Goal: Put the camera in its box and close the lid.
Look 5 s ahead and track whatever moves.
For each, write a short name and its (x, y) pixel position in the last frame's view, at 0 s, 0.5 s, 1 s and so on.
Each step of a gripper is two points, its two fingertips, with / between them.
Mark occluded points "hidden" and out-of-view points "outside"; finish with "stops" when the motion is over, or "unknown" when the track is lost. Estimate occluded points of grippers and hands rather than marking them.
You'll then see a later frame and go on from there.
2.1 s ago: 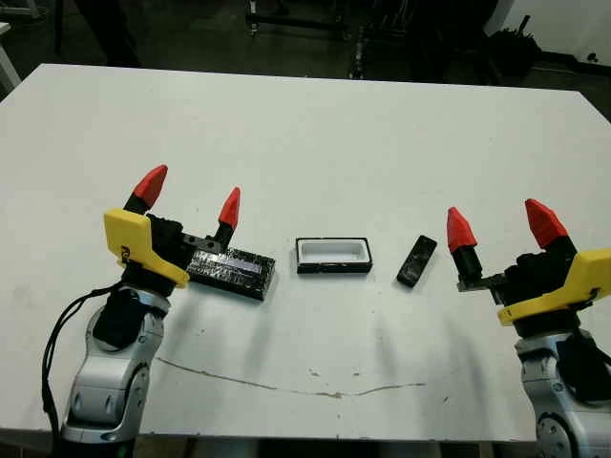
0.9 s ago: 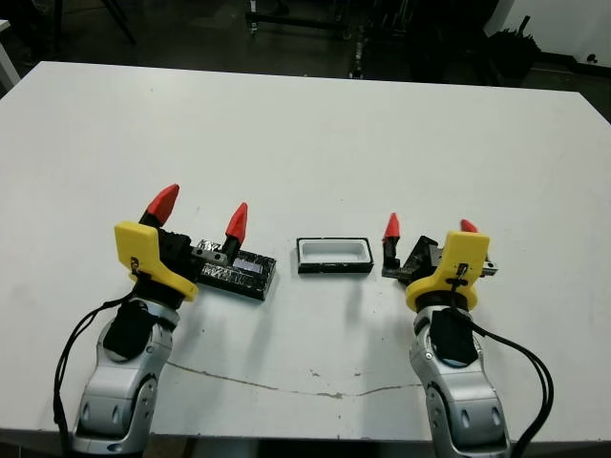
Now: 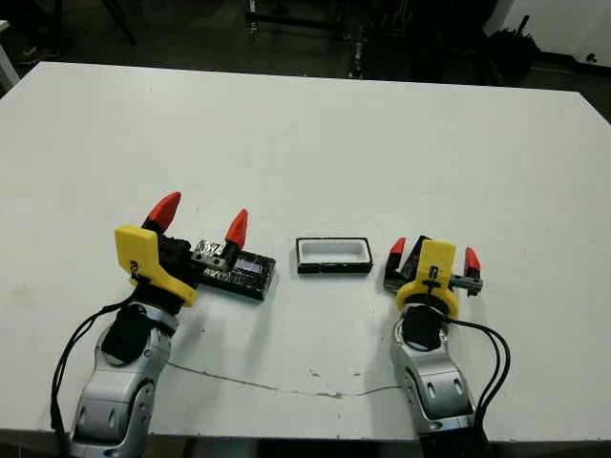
small black camera: (417, 260) (417, 260) (417, 260) (417, 261) (418, 261) (416, 265) (425, 247) (435, 189) (412, 168) (378, 190) (344, 222)
right gripper: (404, 239)/(469, 248) (394, 237)/(457, 249) (393, 240)/(456, 262) (406, 242)/(448, 262) (414, 246)/(436, 256) (410, 251)/(432, 260) (413, 236)/(436, 241) (418, 185)/(441, 180) (397, 173)/(410, 156) (367, 198)/(371, 177) (336, 231)/(334, 211)

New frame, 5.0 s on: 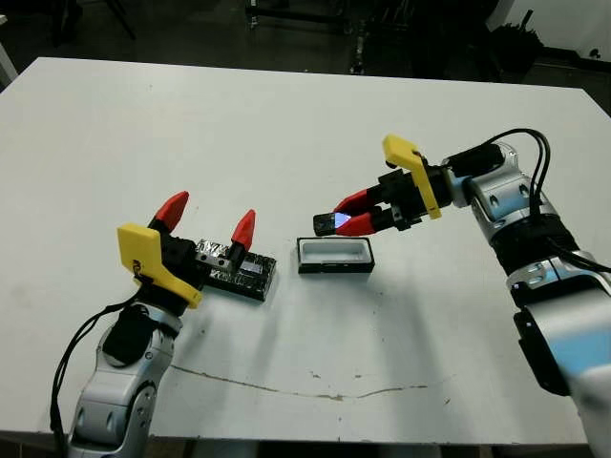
small black camera: (344, 222) (339, 233) (338, 244) (335, 248) stops
left gripper: (187, 193)/(253, 210) (187, 194)/(253, 211) (187, 195)/(254, 213) (188, 196)/(254, 214) (188, 197)/(254, 215) (189, 198)/(255, 216) (189, 198)/(255, 217) (190, 196)/(255, 216) (190, 194)/(256, 216) (217, 161)/(242, 225) (237, 186)/(224, 251)
right gripper: (336, 231)/(334, 211) (331, 242)/(328, 222) (330, 253)/(327, 234) (327, 258)/(326, 239) (325, 256)/(323, 233) (332, 250)/(328, 218) (343, 242)/(341, 205) (372, 226)/(388, 197) (401, 210)/(435, 190) (444, 235)/(459, 231) (466, 232)/(472, 229)

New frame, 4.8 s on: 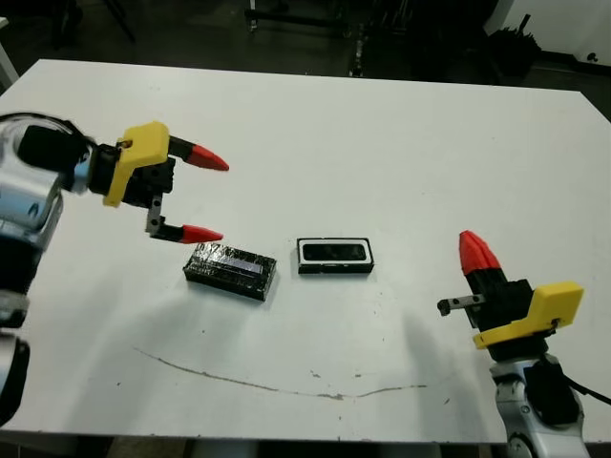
glossy black box lid: (230, 270) (230, 270) (230, 270) (230, 270) (230, 270) (230, 270) (247, 243) (264, 217) (276, 212) (285, 222) (294, 238)
left gripper: (228, 169)/(222, 237) (249, 211)/(225, 273) (246, 233)/(219, 289) (241, 237)/(215, 291) (235, 242)/(214, 290) (228, 248)/(213, 289) (235, 228)/(234, 265) (243, 208)/(256, 241) (252, 205)/(270, 238) (262, 214)/(278, 249) (272, 227)/(285, 260)
right gripper: (462, 234)/(468, 231) (473, 230)/(479, 227) (478, 230)/(484, 227) (479, 230)/(485, 227) (477, 230)/(483, 228) (475, 231)/(481, 228) stops

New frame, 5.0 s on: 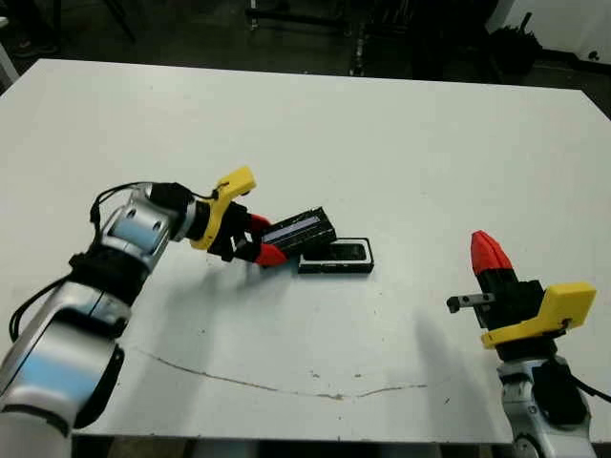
glossy black box lid: (294, 238) (300, 243) (305, 247) (317, 249) (333, 251) (345, 257) (344, 257) (337, 254) stops
left gripper: (272, 227)/(285, 260) (280, 233)/(289, 266) (285, 234)/(294, 269) (298, 235)/(305, 272) (312, 234)/(321, 271) (329, 239)/(335, 275) (340, 238)/(349, 278) (347, 235)/(348, 287) (328, 177)/(343, 233) (225, 134)/(275, 164) (193, 208)/(224, 213)

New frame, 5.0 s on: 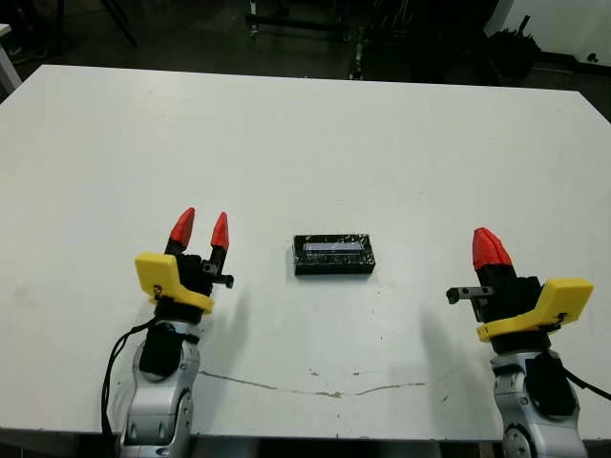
left gripper: (193, 208)/(224, 213) (211, 210)/(220, 212) (214, 207)/(219, 209) (209, 202)/(215, 205) (210, 205)/(215, 208) (210, 209)/(216, 212) (211, 212)/(217, 215) (211, 213)/(217, 215) (213, 214)/(219, 217) (196, 196)/(202, 198) (201, 197)/(208, 200)
right gripper: (476, 230)/(483, 227) (474, 231)/(481, 228) (472, 231)/(478, 228) (470, 230)/(475, 227) (471, 237)/(477, 234) (473, 243)/(479, 240) (475, 250)/(481, 247) (475, 251)/(481, 248) (478, 240)/(485, 238) (488, 219)/(494, 217) (488, 219)/(495, 217)

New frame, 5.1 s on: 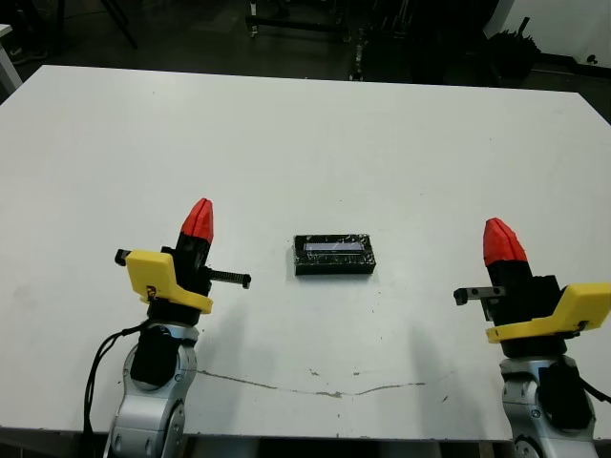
left gripper: (203, 198)/(210, 201) (209, 200)/(215, 202) (211, 200)/(217, 202) stops

